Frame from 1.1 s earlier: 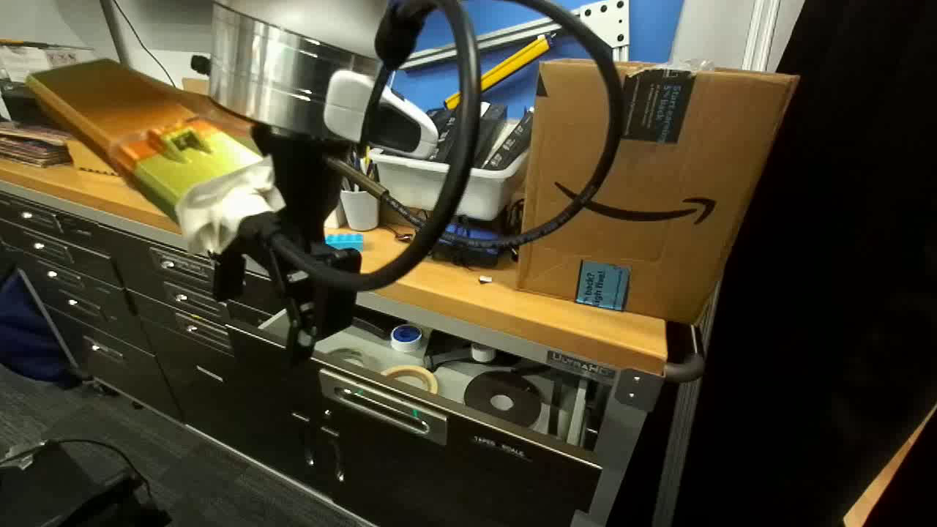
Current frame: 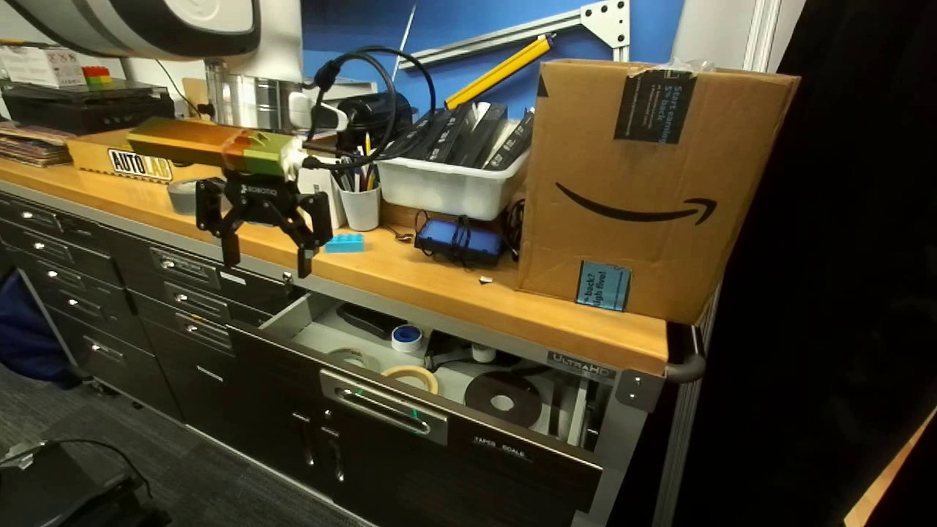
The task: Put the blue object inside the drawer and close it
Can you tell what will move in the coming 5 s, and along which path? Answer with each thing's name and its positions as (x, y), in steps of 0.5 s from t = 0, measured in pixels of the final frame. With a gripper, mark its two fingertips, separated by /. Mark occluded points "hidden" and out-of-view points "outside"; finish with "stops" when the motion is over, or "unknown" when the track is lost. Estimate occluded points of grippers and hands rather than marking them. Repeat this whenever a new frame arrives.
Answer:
blue toy brick: (344, 243) (344, 243) (344, 243) (344, 243) (348, 243) (346, 255) (342, 298) (344, 343) (344, 357) hidden hidden
gripper: (304, 276)/(237, 266) (325, 258)/(268, 257) (355, 239)/(306, 249) (369, 240)/(323, 250) (376, 242)/(333, 250) (369, 251)/(333, 254) (362, 313)/(320, 309) (370, 353)/(335, 340) (381, 358)/(336, 341) (347, 430)/(288, 409) (347, 454)/(295, 437)

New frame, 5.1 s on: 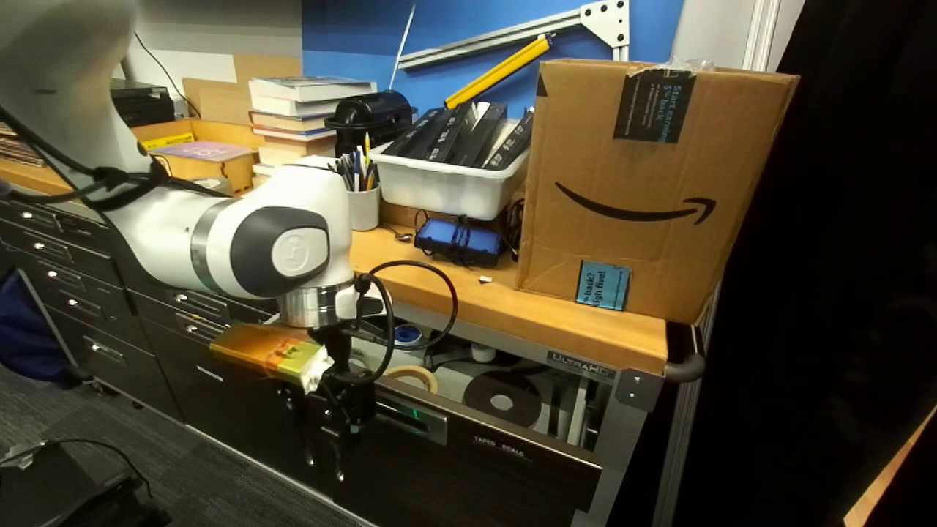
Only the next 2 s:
black drawer with metal handle: (425, 395) (437, 375) (440, 367) (443, 360) (445, 353)
gripper: (350, 446)/(301, 428) (371, 386)/(333, 369) (402, 336)/(367, 328) (393, 335)/(362, 324) (328, 379)/(291, 361)

